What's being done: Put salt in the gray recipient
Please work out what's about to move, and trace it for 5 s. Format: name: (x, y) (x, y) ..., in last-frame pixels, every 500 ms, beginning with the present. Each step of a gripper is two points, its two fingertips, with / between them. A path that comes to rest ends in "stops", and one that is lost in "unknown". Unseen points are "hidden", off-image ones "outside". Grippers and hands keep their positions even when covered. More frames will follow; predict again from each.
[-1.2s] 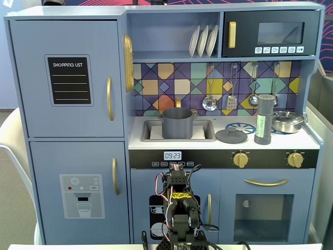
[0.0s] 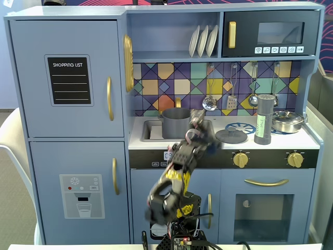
gray salt shaker with green label: (264, 119) (264, 119) (264, 119) (262, 118) (236, 107) (193, 90) (159, 78) (160, 82) (162, 83) (173, 84) (221, 78)
black robot gripper: (217, 142)/(208, 134) (255, 119)/(237, 120) (271, 119)/(253, 118) (271, 118)/(255, 115) (245, 106)/(231, 107) (201, 86)/(191, 95) (166, 72)/(158, 86) (166, 77)/(156, 88) (168, 79)/(157, 89) (180, 81)/(168, 87) (229, 83)/(215, 73)

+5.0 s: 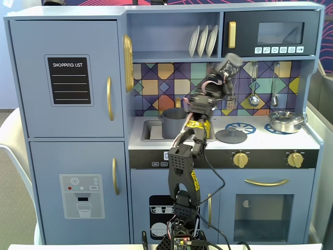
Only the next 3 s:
gray salt shaker with green label: (221, 78) (252, 102) (259, 112) (263, 119) stops
black robot gripper: (229, 83)/(215, 73) (264, 99)/(246, 98) (270, 109)/(252, 108) (274, 118)/(255, 117) (240, 127)/(225, 126) (187, 143)/(178, 142) (178, 165)/(173, 165)

